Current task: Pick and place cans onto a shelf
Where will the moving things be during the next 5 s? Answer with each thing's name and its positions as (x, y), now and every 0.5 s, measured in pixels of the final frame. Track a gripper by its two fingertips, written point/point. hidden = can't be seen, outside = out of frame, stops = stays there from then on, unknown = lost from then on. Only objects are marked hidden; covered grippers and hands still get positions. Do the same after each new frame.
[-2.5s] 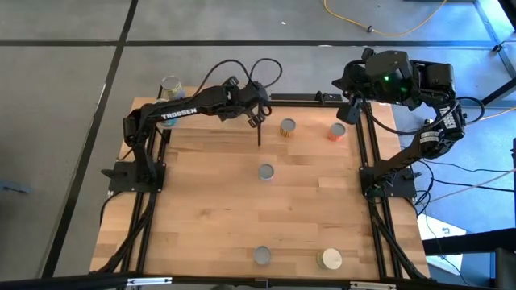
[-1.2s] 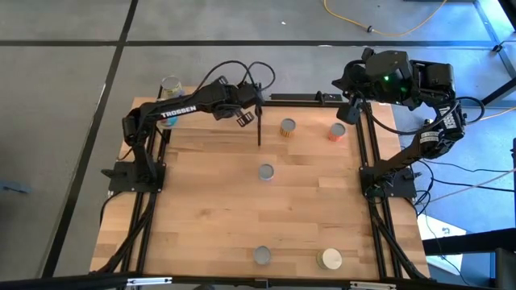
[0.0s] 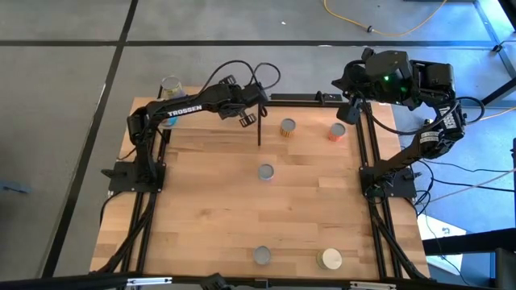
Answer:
robot's left gripper: (241, 97)/(241, 97) (229, 95)/(229, 95) (220, 91)/(220, 91) (220, 90)/(220, 90) (218, 94)/(218, 94) (212, 92)/(212, 92) (208, 93)/(208, 93) (219, 104)/(219, 104) (229, 122)/(229, 122) (225, 164)/(225, 164) (225, 191)/(225, 191)
robot's right gripper: (332, 84)/(333, 83) (332, 84)/(333, 83) (332, 84)/(333, 83) (332, 84)/(333, 83) (332, 84)/(333, 83) (331, 86)/(331, 85) (329, 88)/(329, 87) (331, 89)/(331, 88) (325, 108)/(325, 107) (328, 132)/(328, 131) (353, 174)/(353, 174)

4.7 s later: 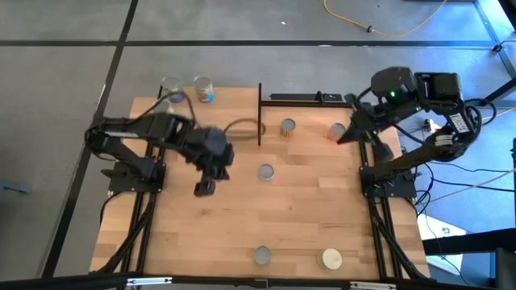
robot's left gripper: (229, 178)/(229, 178) (221, 200)/(221, 200) (214, 210)/(214, 210) stops
robot's right gripper: (338, 145)/(338, 144) (353, 186)/(353, 186) (347, 205)/(347, 204) (345, 219)/(345, 218) (342, 224)/(341, 223) (341, 232)/(339, 229) (336, 247)/(334, 244) (330, 249)/(328, 246) stops

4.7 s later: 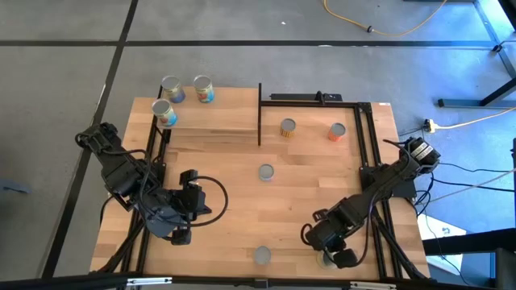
cream-labelled can: (329, 259) (328, 260) (328, 260) (326, 260) (319, 256) (312, 253) (291, 229) (271, 205) (268, 205) stops
robot's right gripper: (330, 250)/(328, 246) (330, 250)/(328, 247) (329, 251)/(327, 247) (327, 251)/(326, 249) (325, 250)/(325, 250) (315, 247)/(315, 247) (297, 223)/(297, 223) (272, 191)/(272, 191) (264, 196)/(264, 196) stops

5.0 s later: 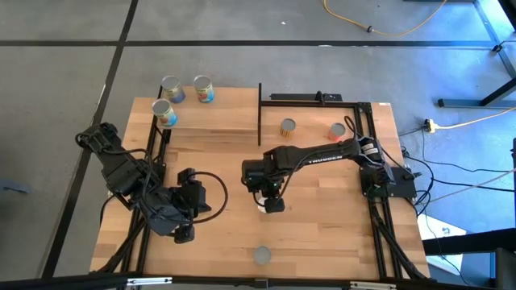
robot's left gripper: (211, 210)/(211, 210) (210, 211)/(210, 211) (210, 210)/(210, 210) (213, 210)/(213, 210) (226, 203)/(226, 205) (238, 213)/(237, 217) (262, 213)/(260, 217) (264, 209)/(264, 213) stops
robot's right gripper: (266, 197)/(266, 195) (264, 196)/(264, 194) (266, 193)/(265, 191) (297, 206)/(296, 204) (337, 221)/(335, 219) (362, 213)/(360, 211) (364, 204)/(362, 202) stops

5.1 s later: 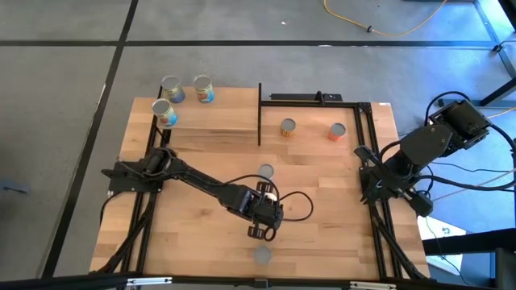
cream-labelled can: (267, 203) (268, 201) (260, 200) (240, 171) hidden hidden hidden (192, 114) (193, 111) (198, 115) (199, 114)
robot's left gripper: (268, 208)/(267, 211) (267, 209)/(267, 209) (266, 208)/(266, 208) (253, 185)/(253, 185) (244, 149)/(244, 149) (240, 126)/(240, 126) (218, 115)/(218, 115) (196, 110)/(196, 110) (200, 106)/(200, 106) (204, 110)/(204, 110) (205, 110)/(206, 111)
robot's right gripper: (364, 204)/(362, 202) (364, 204)/(362, 202) (364, 204)/(362, 202) (364, 204)/(362, 202) (359, 199)/(357, 197) (346, 181)/(345, 179) (344, 178)/(343, 176) (343, 177)/(342, 174) stops

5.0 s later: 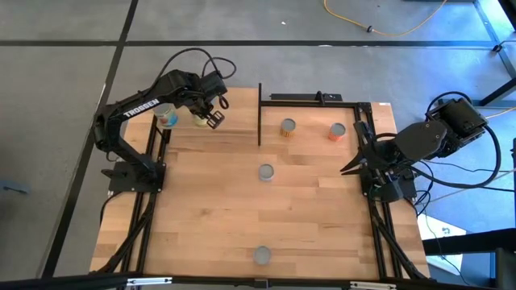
robot's left gripper: (205, 110)/(206, 111) (205, 110)/(207, 111) (207, 96)/(209, 98) (218, 105)/(220, 107) (236, 140)/(237, 143) (245, 172)/(245, 175) (251, 202)/(252, 205) (246, 209)/(246, 212) (244, 213)/(244, 216) (243, 218)/(243, 221) (239, 212)/(239, 215)
robot's right gripper: (342, 174)/(341, 172) (342, 174)/(341, 172) (342, 174)/(341, 172) (342, 174)/(341, 172) (342, 170)/(341, 167) (338, 177)/(337, 175) (333, 190)/(332, 188) (326, 176)/(326, 174) (326, 179)/(326, 178) (326, 188)/(325, 183) (318, 157)/(321, 153)

